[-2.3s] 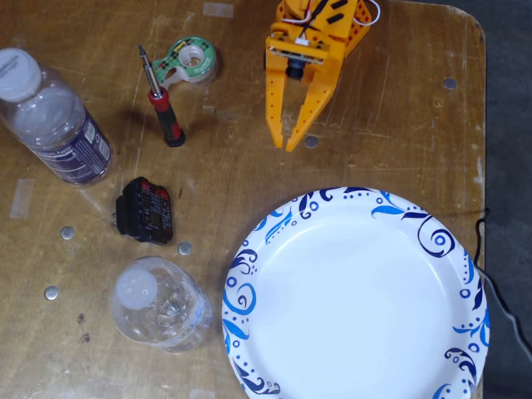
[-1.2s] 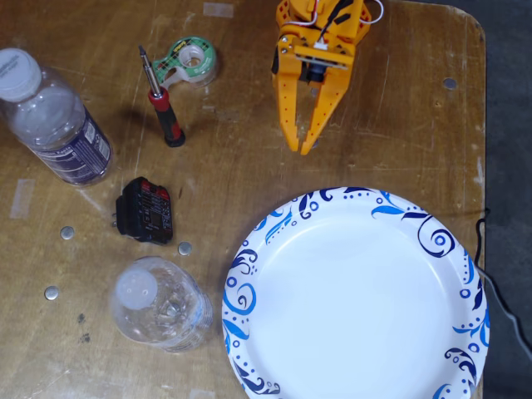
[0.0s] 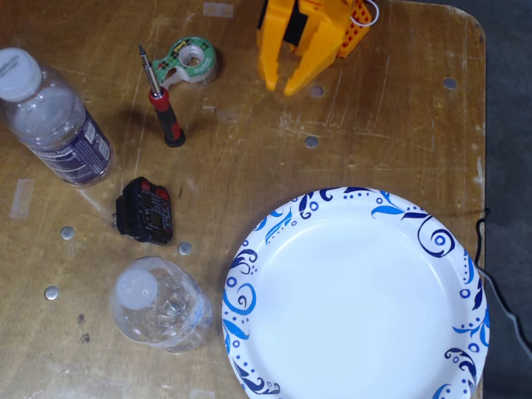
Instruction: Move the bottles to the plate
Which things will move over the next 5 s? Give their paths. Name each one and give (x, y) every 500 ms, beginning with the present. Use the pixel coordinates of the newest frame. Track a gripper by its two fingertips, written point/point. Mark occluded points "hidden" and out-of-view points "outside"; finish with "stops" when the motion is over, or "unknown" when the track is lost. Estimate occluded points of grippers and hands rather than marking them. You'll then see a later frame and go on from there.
clear water bottle: (162, 304) (162, 304) (162, 304) (162, 304) (162, 304) (162, 304) (162, 304) (163, 305) (160, 303) (149, 308) (196, 283)
gripper: (283, 82)/(277, 82) (264, 129)/(222, 123) (241, 189)/(178, 178) (209, 251)/(145, 236) (179, 294)/(117, 275) (165, 319)/(104, 298) (154, 320)/(96, 298) (153, 322)/(118, 309) (139, 315)/(121, 308) (128, 309)/(111, 302) (142, 306)/(121, 300)

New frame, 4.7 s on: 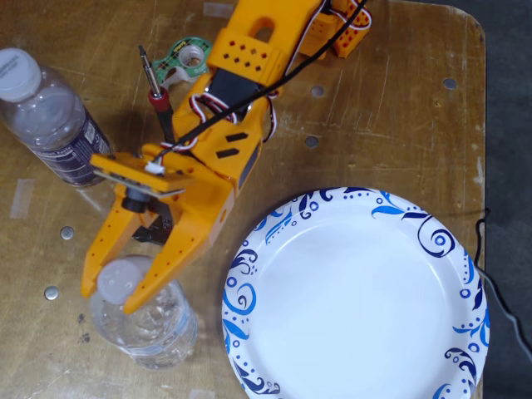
clear water bottle: (144, 313) (232, 263) (319, 224) (402, 225) (409, 239) (397, 254) (403, 253) (406, 252) stops
gripper: (120, 302)/(101, 296) (193, 281)/(170, 277) (344, 194)/(318, 197) (446, 203)/(420, 210) (452, 237)/(428, 243) (445, 256)/(422, 262) (453, 255)/(430, 260) (454, 247)/(431, 254) (453, 246)/(430, 252) (453, 247)/(421, 256) (453, 245)/(381, 266)

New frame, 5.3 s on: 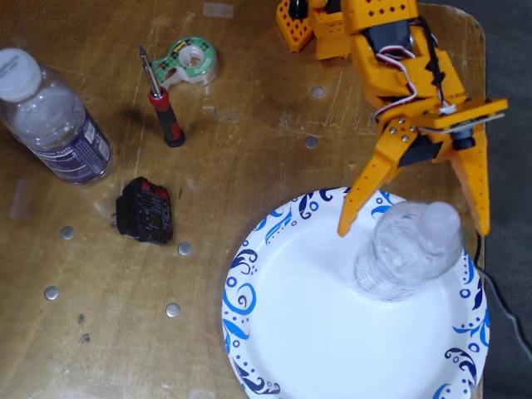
gripper: (477, 236)/(387, 268) (495, 217)/(395, 261) (335, 96)/(228, 125) outside outside outside (39, 26)/(25, 4) (18, 55)/(6, 32) (18, 85)/(7, 61) (10, 79)/outside (9, 77)/outside

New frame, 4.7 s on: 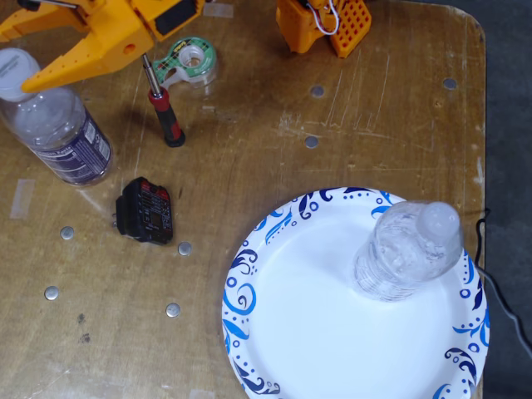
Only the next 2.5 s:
gripper: (10, 78)/outside (7, 74)/outside (15, 94)/(3, 65) (11, 104)/(0, 75) (18, 121)/(8, 89) outside

